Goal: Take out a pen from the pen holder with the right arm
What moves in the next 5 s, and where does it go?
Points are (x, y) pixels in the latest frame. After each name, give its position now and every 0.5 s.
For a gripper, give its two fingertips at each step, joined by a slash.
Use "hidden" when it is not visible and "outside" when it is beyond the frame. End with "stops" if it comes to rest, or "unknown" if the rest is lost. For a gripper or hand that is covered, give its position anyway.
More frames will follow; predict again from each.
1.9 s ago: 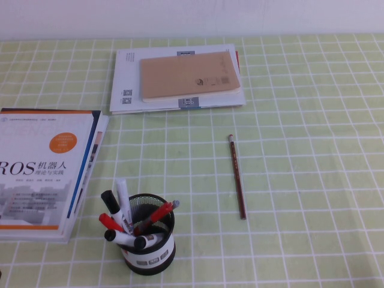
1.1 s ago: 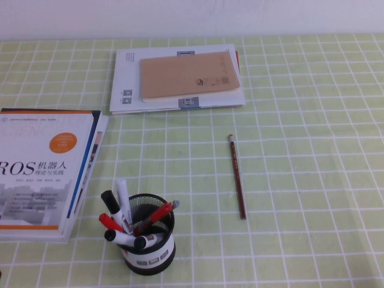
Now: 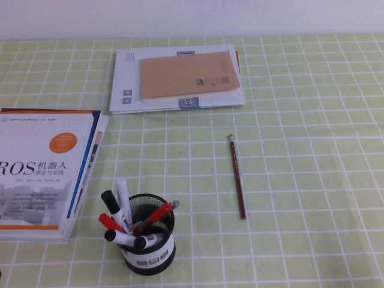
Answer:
black robot gripper: outside outside outside outside outside (182, 228)/(161, 257) (170, 229)/(149, 259) (156, 229)/(133, 261) (146, 228)/(124, 254) (143, 225)/(124, 246) (146, 222)/(130, 242)

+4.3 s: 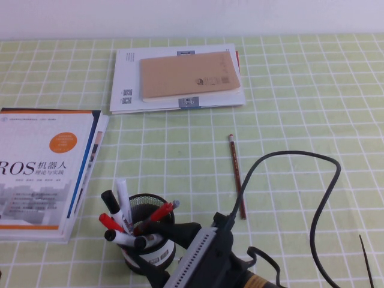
white marker with black cap: (153, 239) (154, 238) (153, 236) (150, 233) (157, 206) (177, 189) (201, 189) (225, 188) (226, 186) (227, 183) (227, 180)
black mesh pen holder: (146, 235) (146, 235) (141, 238) (134, 243) stops
black robot gripper: (142, 226)/(122, 247) (145, 223)/(128, 244) (148, 221)/(133, 237) (148, 215)/(137, 229) (160, 181)/(146, 196) (181, 158)/(166, 171) (203, 155)/(189, 165) (226, 152)/(212, 158) (227, 152)/(214, 157) (228, 152)/(215, 156) (229, 152)/(216, 155)

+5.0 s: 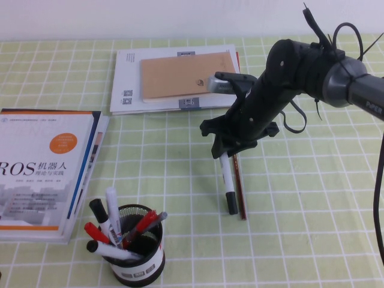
white marker with black cap: (227, 180) (217, 181) (212, 181) stops
black robot gripper: (229, 152)/(216, 155) (231, 137)/(216, 140) (270, 152)/(261, 158) (334, 187)/(336, 198) (373, 256)/(378, 271) outside outside outside outside outside outside

